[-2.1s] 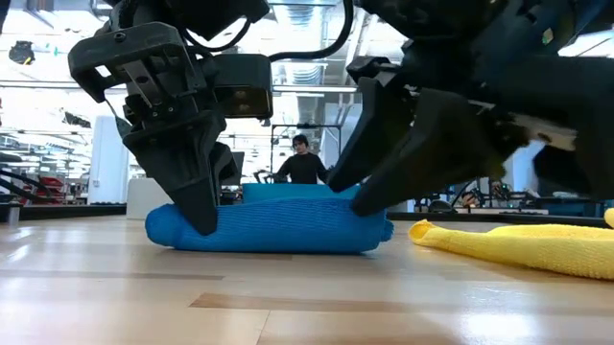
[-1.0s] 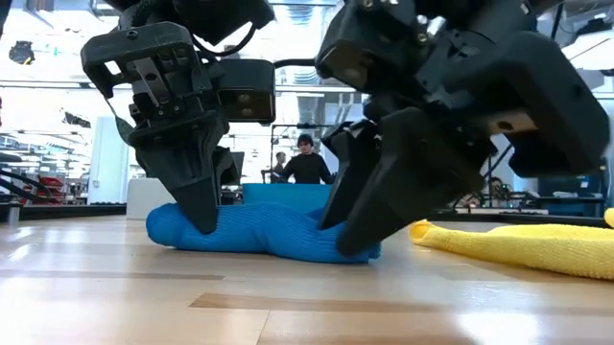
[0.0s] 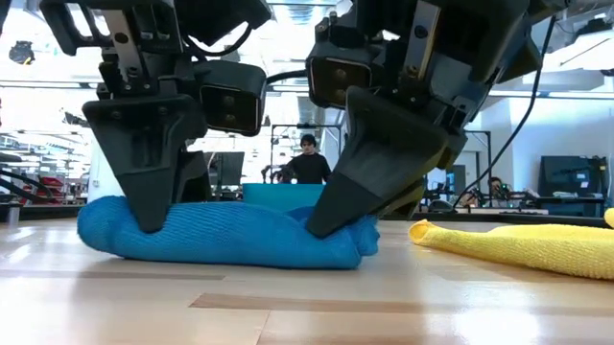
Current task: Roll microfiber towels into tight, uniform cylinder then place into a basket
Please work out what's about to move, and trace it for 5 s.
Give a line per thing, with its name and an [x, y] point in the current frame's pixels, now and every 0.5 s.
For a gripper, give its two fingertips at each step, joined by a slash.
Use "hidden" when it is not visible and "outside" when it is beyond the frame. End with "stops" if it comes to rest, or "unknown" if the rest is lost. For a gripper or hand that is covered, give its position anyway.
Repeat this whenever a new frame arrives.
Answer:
blue microfiber towel: [227, 234] [209, 228] [203, 229] [213, 230] [224, 225] [234, 221] [237, 220] [238, 222] [240, 226] stops
robot's left gripper: [127, 254]/[123, 250] [112, 254]/[108, 249] [112, 253]/[108, 249] [135, 258]/[120, 242] [158, 221]/[144, 212] [158, 161]/[133, 153] [202, 135]/[178, 131] [234, 179]/[218, 182] [227, 212]/[213, 216] [213, 226]/[206, 228] [196, 258]/[190, 259]
robot's right gripper: [323, 244]/[324, 246] [308, 205]/[309, 209] [300, 228]/[302, 231] [315, 241]/[317, 243] [316, 244]/[319, 246] [318, 246]/[320, 248] [318, 246]/[320, 248] [319, 247]/[321, 248] [320, 247]/[322, 249] [318, 246]/[321, 249] [311, 238]/[323, 252]

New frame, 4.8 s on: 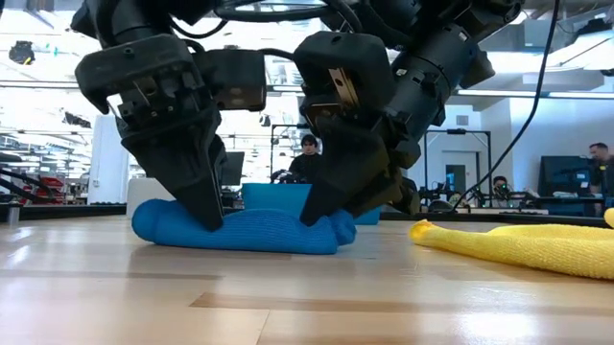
blue microfiber towel: [243, 228] [243, 225] [243, 223] [244, 223] [253, 224] [270, 225] [280, 227] [283, 224] stops
robot's left gripper: [196, 256]/[190, 258] [194, 259]/[190, 259] [195, 259]/[193, 258] [205, 256]/[205, 254] [223, 252]/[225, 250] [238, 247]/[240, 245] [247, 242]/[247, 242] [247, 241]/[247, 241] [249, 240]/[249, 240] stops
robot's right gripper: [316, 243]/[325, 252] [338, 216]/[346, 229] [355, 103]/[335, 114] [326, 173]/[306, 161] [298, 205]/[286, 188] [316, 229]/[304, 216] [333, 244]/[324, 234] [331, 199]/[321, 197] [272, 218]/[275, 214] [283, 242]/[286, 234] [284, 229]/[288, 222]

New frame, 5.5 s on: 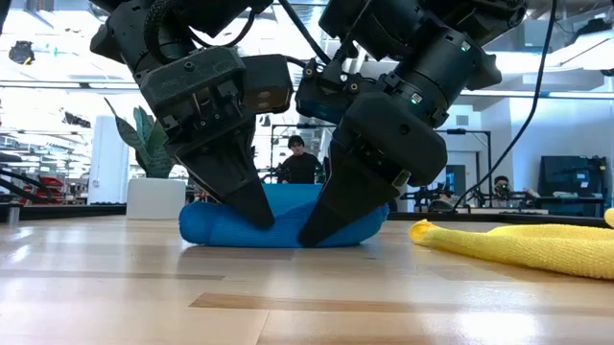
blue microfiber towel: [283, 222] [283, 222] [282, 221] [295, 209] [298, 138] [309, 122] [315, 130] [307, 163] [308, 186] hidden hidden
robot's left gripper: [257, 236]/[257, 234] [257, 233]/[256, 232] [164, 203]/[158, 202] [118, 195]/[117, 194] [152, 143]/[152, 143] [165, 146]/[165, 146] [204, 137]/[203, 137] [230, 145]/[230, 145] [226, 154]/[226, 154] [223, 158]/[223, 158] [221, 160]/[221, 160]
robot's right gripper: [301, 243]/[303, 237] [303, 241]/[303, 240] [307, 242]/[307, 241] [318, 234]/[318, 233] [306, 143]/[307, 144] [308, 119]/[309, 120] [326, 124]/[327, 124] [311, 163]/[312, 162] [315, 188]/[316, 187] [324, 200]/[325, 200] [322, 200]/[324, 199]

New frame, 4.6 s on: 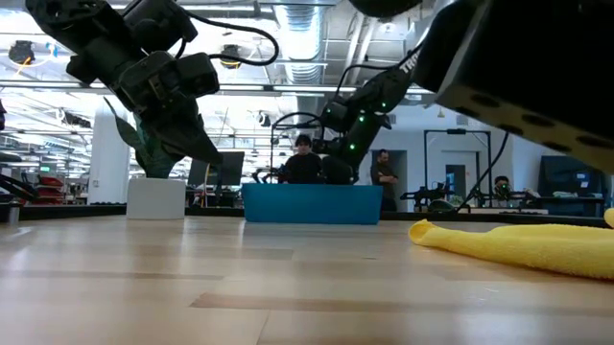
robot's left gripper: [221, 160]/[221, 159] [221, 160]/[221, 160] [221, 160]/[221, 160] [229, 151]/[229, 151] [233, 150]/[232, 148] [261, 110]/[258, 99] [327, 136]/[329, 126] [399, 174]/[406, 166] [416, 218]/[427, 216] [419, 216]/[429, 213] [432, 241]/[437, 241]
robot's right gripper: [323, 199]/[324, 199] [322, 201]/[325, 198] [327, 182]/[331, 180] [354, 130]/[354, 131] [395, 116]/[394, 118] [415, 107]/[415, 106] [424, 100]/[424, 99] [447, 89]/[448, 88] stops

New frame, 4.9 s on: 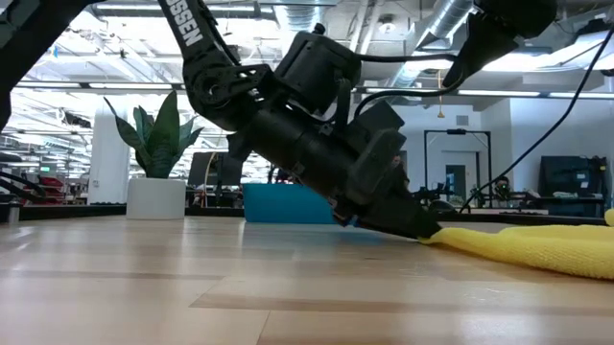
yellow microfiber towel: [542, 248] [535, 248] [508, 246] [469, 246] [429, 248] [391, 246] [386, 245] [386, 245] [386, 245] [386, 245] [372, 246]
robot's left gripper: [431, 241]/[439, 240] [418, 236]/[418, 236] [363, 188]/[363, 188] [265, 188]/[265, 188] [194, 208]/[194, 208] [165, 181]/[165, 181] [165, 175]/[165, 175] [162, 177]/[162, 177] [162, 177]/[162, 177] [162, 177]/[162, 177] [166, 169]/[166, 169]
robot's right gripper: [446, 86]/[446, 85] [451, 81]/[451, 80] [451, 75]/[450, 75] [448, 72]/[447, 73] [458, 97]/[458, 98] [456, 146]/[456, 146] [392, 133]/[392, 136] [381, 144]/[382, 148] [392, 210]/[391, 207] [395, 241]/[395, 237] [404, 219]/[403, 219]

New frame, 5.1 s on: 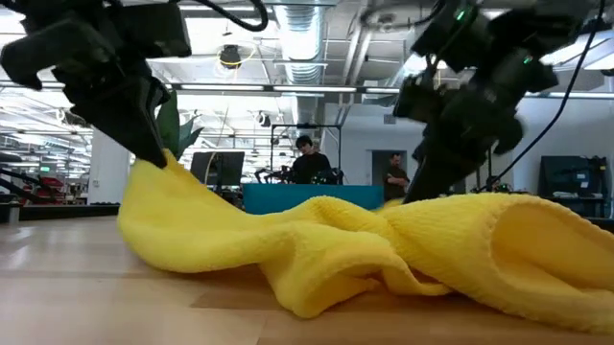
yellow microfiber towel: [369, 246] [340, 227] [309, 188] [303, 157] [309, 132] [298, 109] [280, 90] [288, 82] [282, 106] [291, 110] [296, 117]
robot's left gripper: [165, 164]/[165, 164] [171, 129]/[171, 129] [160, 59]/[160, 59] [151, 20]/[151, 20] outside outside outside outside outside outside outside
robot's right gripper: [405, 208]/[404, 208] [415, 119]/[415, 119] [422, 42]/[422, 42] outside outside outside outside outside outside outside outside

